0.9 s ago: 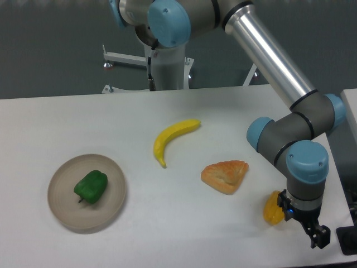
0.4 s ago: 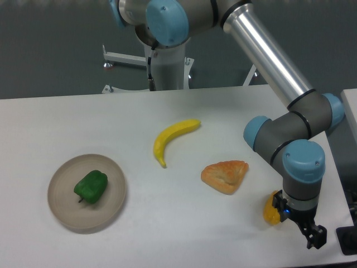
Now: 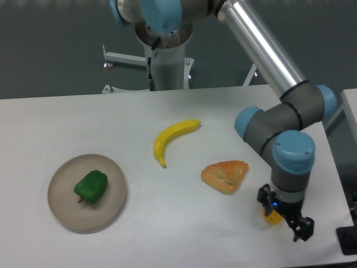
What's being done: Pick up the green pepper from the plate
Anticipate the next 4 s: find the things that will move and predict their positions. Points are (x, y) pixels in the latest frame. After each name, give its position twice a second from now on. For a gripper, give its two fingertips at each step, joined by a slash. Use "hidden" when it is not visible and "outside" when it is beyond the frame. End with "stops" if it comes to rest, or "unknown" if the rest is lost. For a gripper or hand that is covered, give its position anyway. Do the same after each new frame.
gripper: (298, 240)/(270, 216) (249, 221)/(220, 203) (190, 200)/(159, 187) (146, 187)/(117, 174) (112, 186)/(85, 172) (109, 188)/(82, 175) (106, 188)/(80, 175) (104, 189)/(80, 177) (96, 186)/(85, 180)

